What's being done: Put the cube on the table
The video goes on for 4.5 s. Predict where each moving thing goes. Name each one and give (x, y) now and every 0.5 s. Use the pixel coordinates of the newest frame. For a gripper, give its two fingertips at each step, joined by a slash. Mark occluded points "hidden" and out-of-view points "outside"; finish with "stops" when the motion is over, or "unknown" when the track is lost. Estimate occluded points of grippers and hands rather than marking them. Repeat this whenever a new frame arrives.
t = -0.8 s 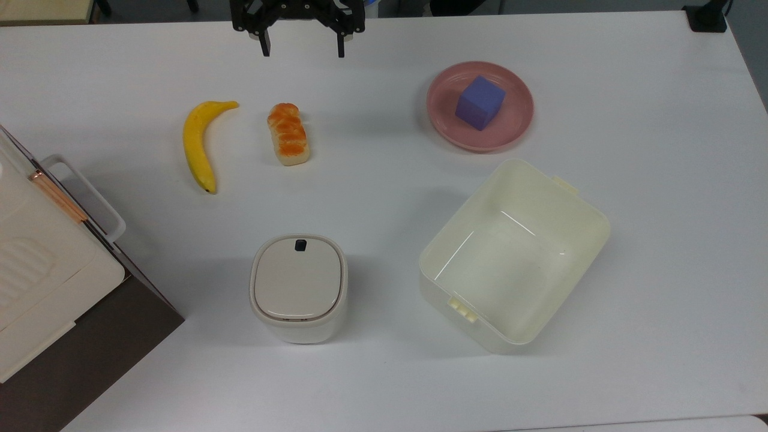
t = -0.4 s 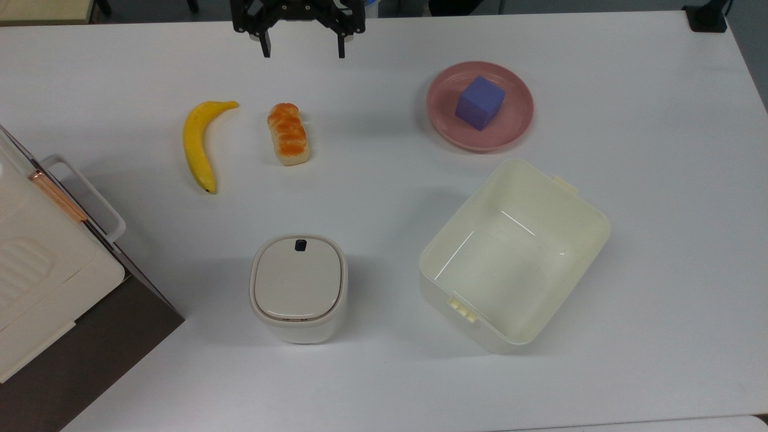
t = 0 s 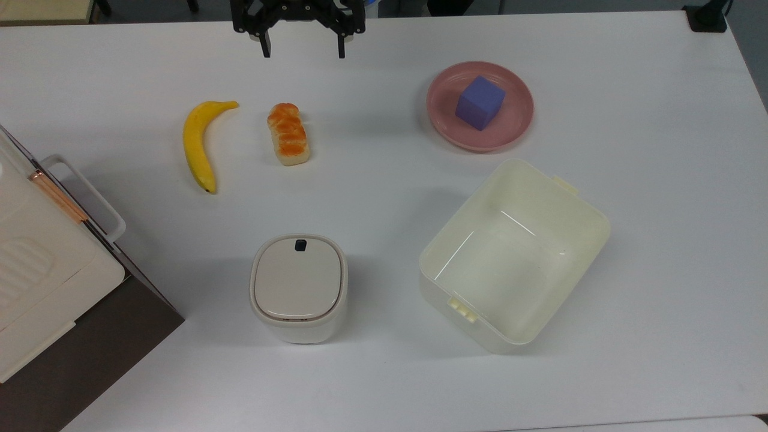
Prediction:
blue cube: (480, 103) (480, 103) (480, 103) (480, 103) (480, 103) (477, 106) (442, 115) (356, 148) (352, 163) (352, 163)
gripper: (273, 54)/(340, 54) (312, 58)/(378, 53) (402, 64)/(459, 46) (438, 73)/(480, 44) (467, 91)/(497, 61) (467, 103)/(484, 87) (435, 108)/(457, 94) (324, 131)/(368, 117) (300, 119)/(357, 112) (239, 76)/(305, 81)

